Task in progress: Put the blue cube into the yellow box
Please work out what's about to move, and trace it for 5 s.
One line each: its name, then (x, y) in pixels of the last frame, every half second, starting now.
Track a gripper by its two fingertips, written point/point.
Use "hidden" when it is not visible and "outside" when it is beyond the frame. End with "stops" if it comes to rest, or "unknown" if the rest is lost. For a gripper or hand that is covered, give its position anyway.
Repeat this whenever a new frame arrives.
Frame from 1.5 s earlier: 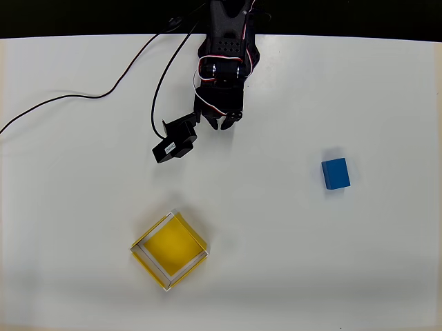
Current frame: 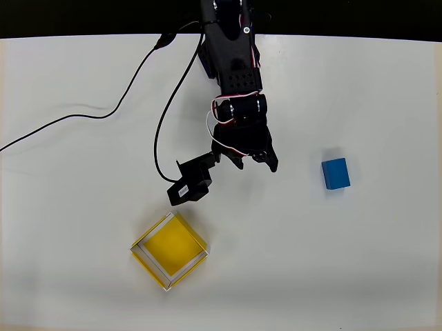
blue cube: (336, 174) (336, 174) hidden (336, 174) hidden (307, 203) (207, 244) (144, 257) (145, 262) (159, 267) (165, 260)
gripper: (244, 171)/(270, 175) (294, 190)/(331, 195) (319, 182)/(354, 185) (321, 171)/(351, 171) (324, 174)/(341, 172) (306, 208)/(325, 205) (196, 259)/(218, 261) (128, 257)/(147, 263) (134, 258)/(152, 264) (150, 269)/(169, 274) (156, 255)/(174, 261)

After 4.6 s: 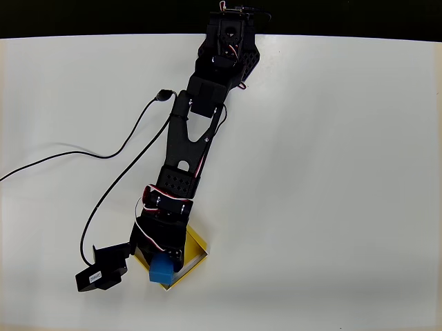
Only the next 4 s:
blue cube: (162, 268) (165, 259) (168, 257) stops
gripper: (153, 266)/(172, 271) (155, 255)/(176, 262) (152, 261)/(174, 268) (198, 222)/(203, 222) (216, 175)/(217, 175) (215, 152)/(215, 152) (215, 129)/(215, 129) (215, 128)/(215, 128) unknown

